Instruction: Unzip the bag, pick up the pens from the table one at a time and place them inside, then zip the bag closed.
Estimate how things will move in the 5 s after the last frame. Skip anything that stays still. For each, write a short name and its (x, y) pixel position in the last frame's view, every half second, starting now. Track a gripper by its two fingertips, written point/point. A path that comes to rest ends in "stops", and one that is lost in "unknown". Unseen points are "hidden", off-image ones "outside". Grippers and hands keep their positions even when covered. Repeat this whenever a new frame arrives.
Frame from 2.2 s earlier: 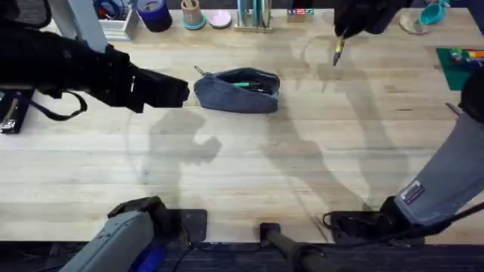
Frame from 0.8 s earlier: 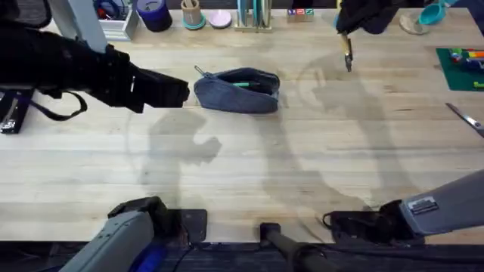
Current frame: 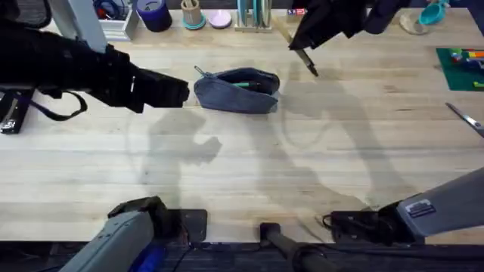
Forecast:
yellow pen: (294, 46) (269, 56) (259, 67) (255, 77) (251, 81) (248, 85) (250, 86) (250, 88) (251, 91) stops
robot's right gripper: (291, 43)/(291, 43) (264, 52)/(264, 52) (257, 64)/(257, 64) (252, 74)/(252, 74) (246, 80)/(246, 80) (247, 90)/(245, 76) (247, 96)/(245, 71) (246, 89)/(247, 65) (259, 66)/(267, 42) (287, 39)/(302, 19) (300, 64)/(316, 38)

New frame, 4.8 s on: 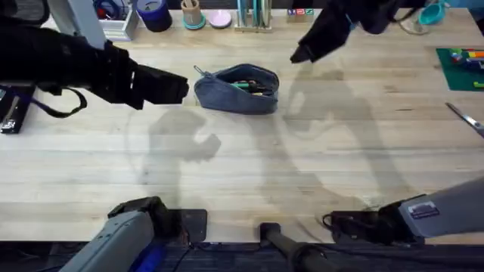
robot's left gripper: (146, 69)/(183, 84) (145, 70)/(183, 84) (121, 76)/(165, 85) (83, 73)/(134, 73) (48, 47)/(106, 40) (17, 21)/outside (17, 20)/outside (51, 42)/(80, 10) (85, 69)/(100, 38) (105, 85)/(110, 56) (120, 97)/(122, 73)
robot's right gripper: (293, 55)/(309, 33) (314, 76)/(337, 48) (323, 73)/(351, 44) stops

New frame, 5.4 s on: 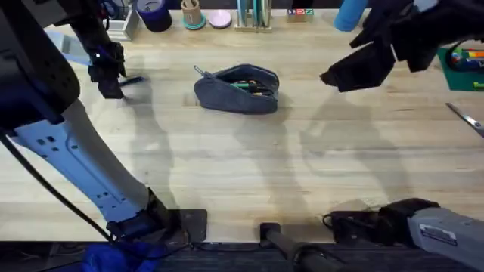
dark blue pen: (123, 83) (123, 84) (117, 80) (104, 69) (111, 63) (107, 57) (107, 57) (122, 55) (152, 49) (185, 23) (228, 25)
robot's left gripper: (121, 94)/(121, 76) (121, 85)/(121, 85) (119, 84)/(119, 84) (101, 68)/(101, 68) (112, 66)/(112, 66) (106, 61)/(106, 60) (104, 58)/(104, 58) (119, 54)/(120, 54) (152, 46)/(152, 46) (189, 17)/(189, 17) (231, 22)/(231, 22)

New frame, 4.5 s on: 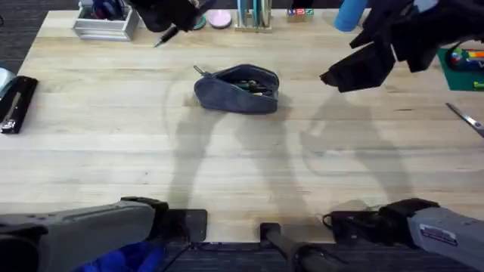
dark blue pen: (185, 23) (228, 25) (246, 45) (246, 59) (246, 73) (247, 82) (248, 86) (248, 87) (249, 89) stops
robot's left gripper: (189, 17)/(189, 17) (231, 22)/(231, 22) (249, 43)/(249, 43) (251, 60)/(251, 60) (251, 72)/(251, 72) (251, 81)/(251, 81) (251, 86)/(251, 86) (248, 74)/(254, 98) (248, 73)/(254, 99) (251, 44)/(262, 72) (225, 29)/(244, 56)

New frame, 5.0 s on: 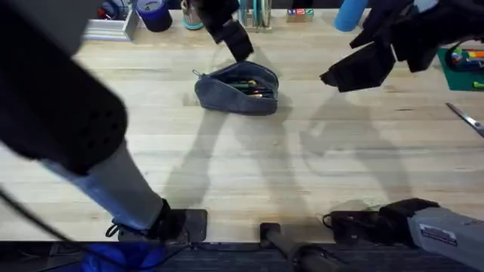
robot's left gripper: (225, 29)/(244, 56) (185, 20)/(213, 49) (150, 35)/(185, 64) (138, 42)/(169, 66) (132, 41)/(154, 62) (147, 56)/(163, 82) (155, 66)/(168, 91) (159, 72)/(171, 95) stops
robot's right gripper: (323, 72)/(351, 43) (323, 72)/(351, 43) (323, 72)/(351, 43) (323, 72)/(351, 43) (323, 72)/(351, 43) (323, 72)/(351, 43) (323, 72)/(351, 43) (323, 72)/(351, 43) (323, 72)/(351, 43) (321, 64)/(351, 36) (302, 25)/(342, 4)

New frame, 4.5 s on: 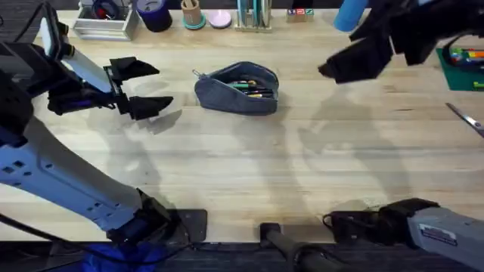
robot's right gripper: (321, 64)/(351, 36) (302, 25)/(342, 4) (246, 13)/outside (219, 33)/(251, 7) (195, 56)/(223, 31) (186, 70)/(211, 47) (187, 80)/(209, 60) (187, 82)/(208, 62) (190, 84)/(207, 68) (193, 82)/(205, 71) (194, 77)/(201, 71)

